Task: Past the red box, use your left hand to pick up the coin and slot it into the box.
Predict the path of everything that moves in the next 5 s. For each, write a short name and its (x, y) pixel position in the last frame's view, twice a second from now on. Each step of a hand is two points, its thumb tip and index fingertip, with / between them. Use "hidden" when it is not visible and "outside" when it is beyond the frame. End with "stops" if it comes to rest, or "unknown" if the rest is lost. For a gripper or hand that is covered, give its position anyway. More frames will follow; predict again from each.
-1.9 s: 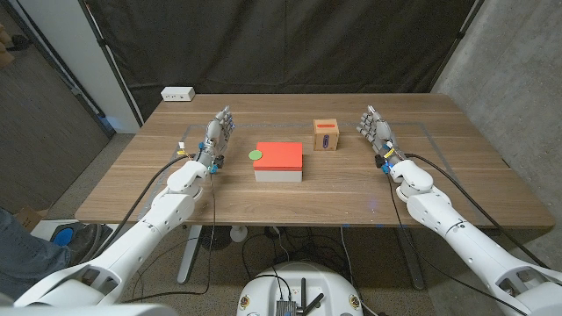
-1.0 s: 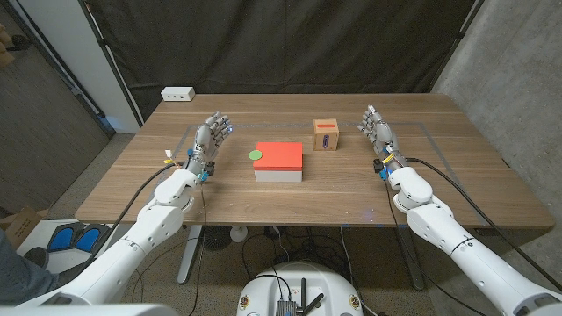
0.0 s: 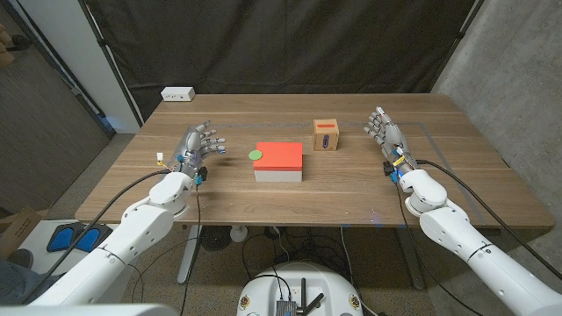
left robot hand: (209, 123)/(215, 132) (211, 126)/(216, 136) (212, 136)/(217, 142) (214, 142)/(217, 147) (215, 148)/(218, 152) (218, 152)/(220, 156) (223, 152)/(226, 157) (227, 152)/(231, 158) (234, 153)/(238, 159) (241, 152)/(244, 158) (245, 152)/(250, 158)
right robot hand: (377, 118)/(378, 108) (378, 119)/(378, 109) (381, 121)/(381, 111) (382, 125)/(382, 114) (383, 128)/(383, 118) (384, 130)/(384, 121) (386, 131)/(386, 121) (387, 132)/(387, 122) (389, 133)/(390, 123) (392, 135)/(393, 124) (394, 136)/(396, 126)

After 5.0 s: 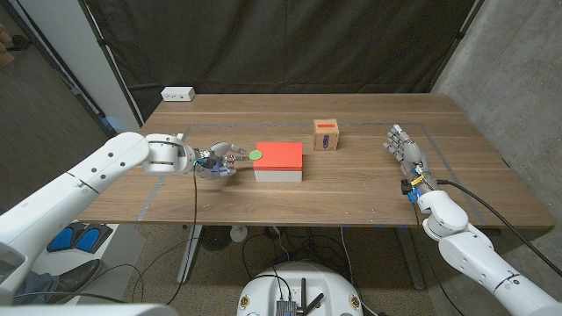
green coin: (256, 155) (256, 155) (256, 155) (256, 154) (256, 154) (256, 154) (255, 148) (254, 137) (256, 130) (259, 123) (258, 114)
left robot hand: (245, 152)/(250, 158) (248, 153)/(252, 158) (251, 154)/(253, 158) (254, 154)/(254, 157) (253, 154)/(253, 156) (252, 154)/(252, 155) (250, 148)/(250, 150) (250, 137)/(249, 139) (252, 131)/(251, 130) (254, 124)/(253, 122) (254, 114)/(252, 111)

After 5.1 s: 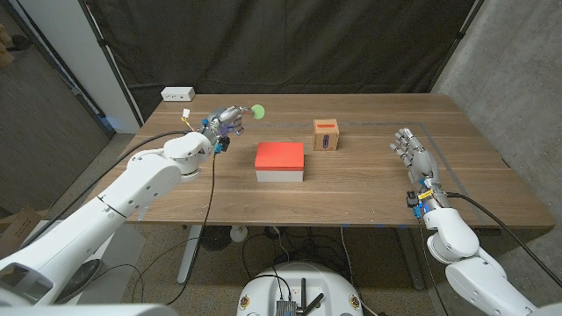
green coin: (257, 111) (264, 106) (270, 103) (275, 100) (282, 96) (293, 93) (305, 94) (312, 96) (317, 97) (320, 100) hidden
left robot hand: (253, 111)/(251, 109) (260, 106)/(257, 103) (266, 102)/(264, 99) (271, 99)/(270, 96) (277, 95)/(277, 92) (287, 92)/(288, 89) (300, 92)/(301, 89) (309, 94)/(309, 90) (315, 96)/(314, 92) (320, 99)/(319, 94) (323, 104)/(321, 99)
right robot hand: (404, 140)/(406, 129) (403, 140)/(405, 128) (404, 140)/(405, 129) (406, 141)/(408, 130) (410, 143)/(413, 131) (413, 144)/(417, 132) (416, 145)/(421, 134) (419, 146)/(423, 135) stops

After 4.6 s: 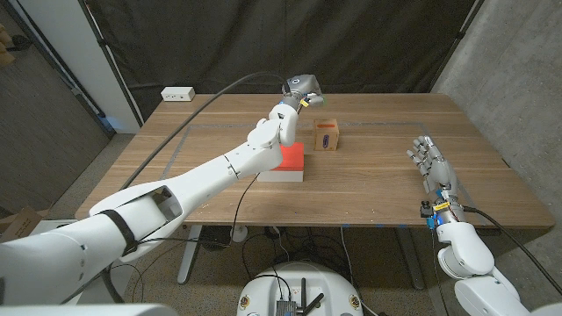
left robot hand: (321, 100)/(320, 95) (323, 105)/(321, 100) (325, 110)/(322, 105) (326, 115)/(323, 110) (328, 119)/(325, 114) (329, 121)/(326, 116) stops

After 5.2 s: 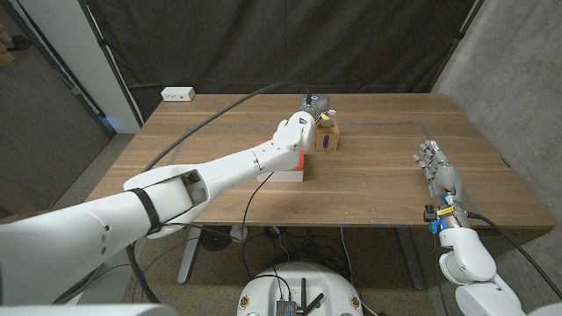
left robot hand: (329, 123)/(327, 118) (329, 124)/(327, 119) (330, 125)/(327, 120) (331, 126)/(328, 121) (331, 125)/(328, 121) (330, 123)/(326, 117) (328, 119)/(324, 112) (317, 103)/(315, 97) (291, 97)/(293, 94) (268, 98)/(273, 95) (251, 107)/(257, 102)
right robot hand: (429, 153)/(433, 141) (427, 153)/(431, 142) (426, 154)/(430, 143) (426, 155)/(430, 144) (426, 155)/(430, 144) (425, 154)/(429, 142) (425, 152)/(428, 140) (419, 148)/(422, 137) (411, 145)/(412, 134) (402, 143)/(403, 131) (398, 142)/(398, 130)

